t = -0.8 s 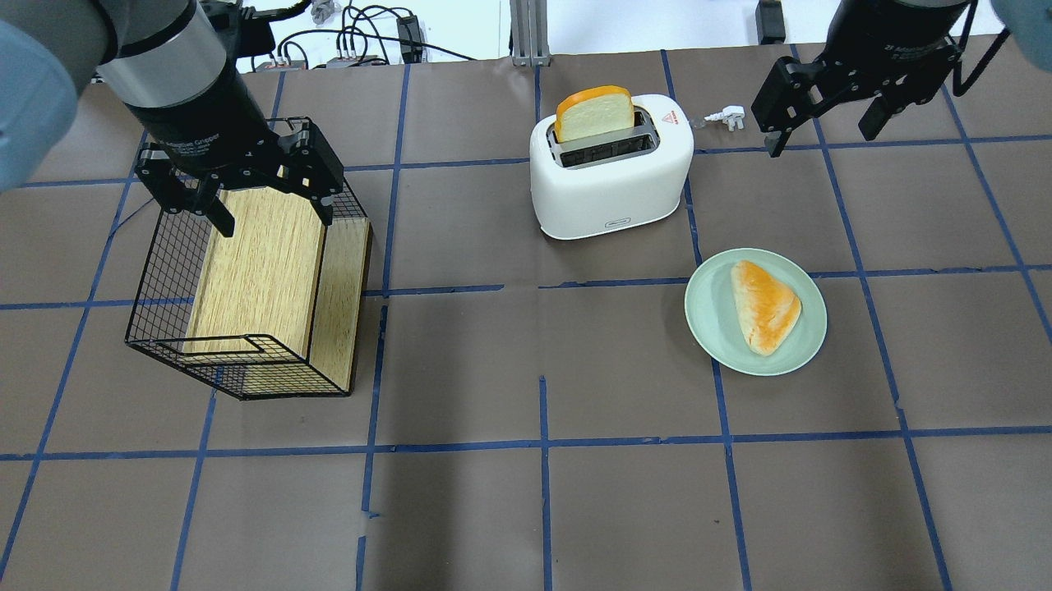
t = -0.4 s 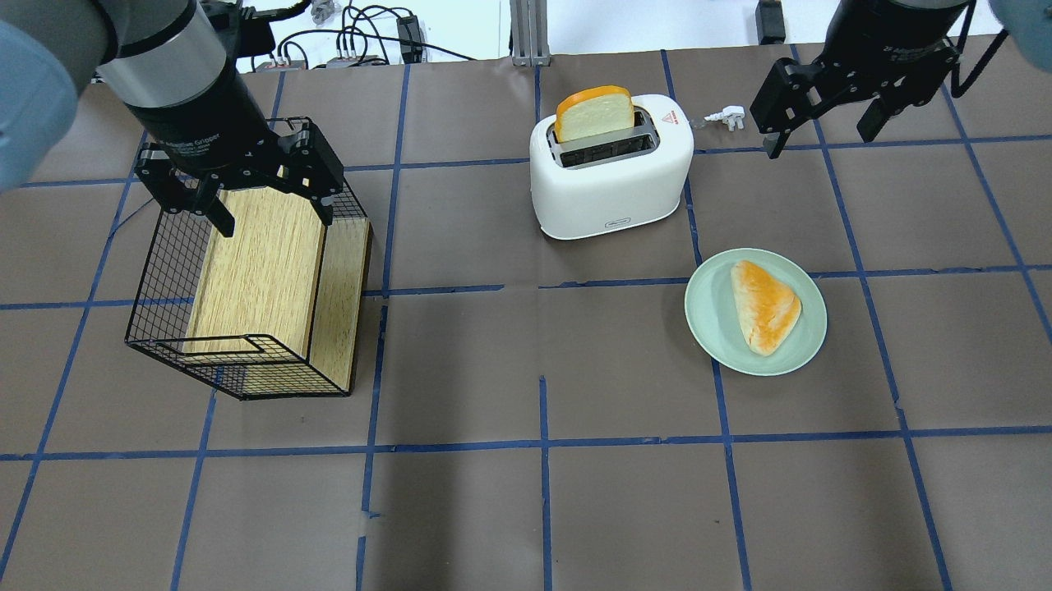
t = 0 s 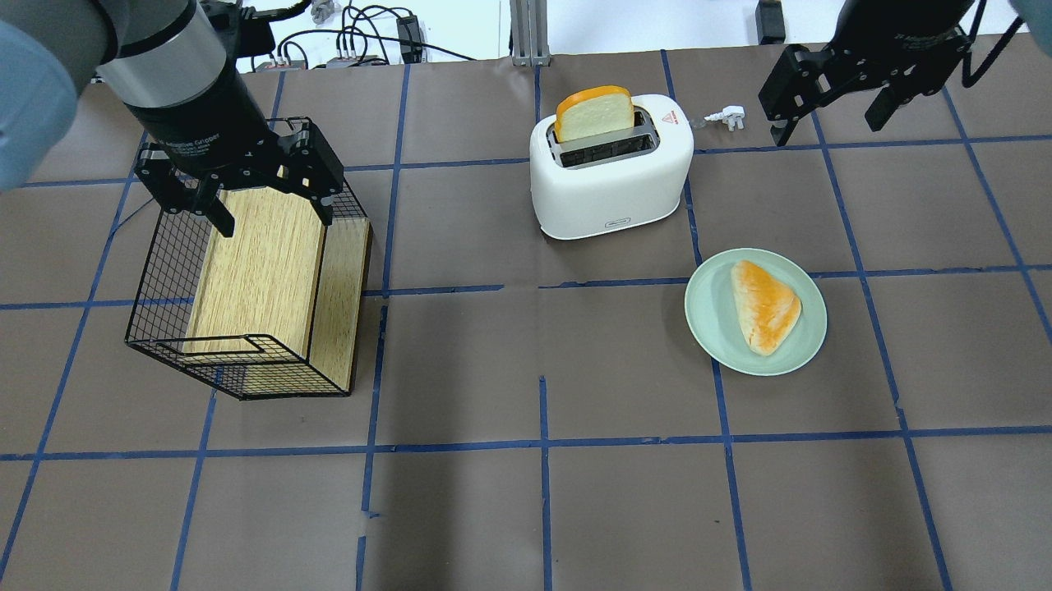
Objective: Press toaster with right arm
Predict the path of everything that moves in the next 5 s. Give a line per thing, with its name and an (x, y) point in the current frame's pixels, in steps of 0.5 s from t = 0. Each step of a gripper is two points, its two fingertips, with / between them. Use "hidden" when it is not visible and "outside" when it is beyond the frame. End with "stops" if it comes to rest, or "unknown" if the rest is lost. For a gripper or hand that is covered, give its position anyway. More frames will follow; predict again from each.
robot's right gripper: (780, 138)/(867, 125) (790, 109)/(847, 110) (785, 79)/(785, 79) (741, 94)/(741, 94) (718, 112)/(718, 112) (710, 116)/(710, 116) (697, 124)/(697, 124) (695, 134)/(695, 134) (695, 141)/(695, 141) stops

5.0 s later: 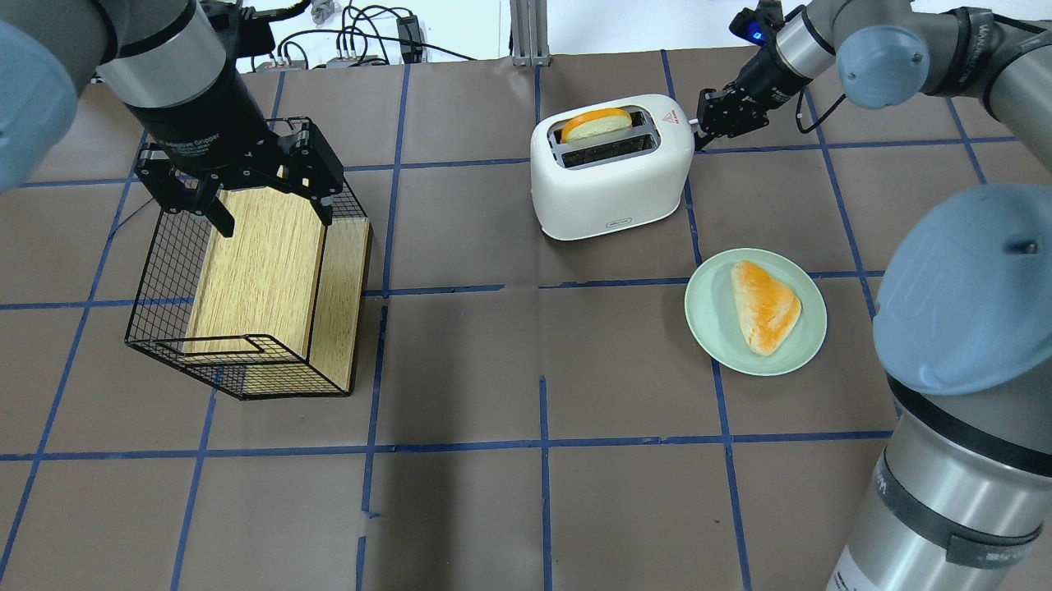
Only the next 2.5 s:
robot's right gripper: (694, 144)/(694, 144) (719, 89)/(749, 85) (747, 51)/(814, 27) (756, 113)/(831, 91) (773, 170)/(855, 148) (786, 182)/(870, 159)

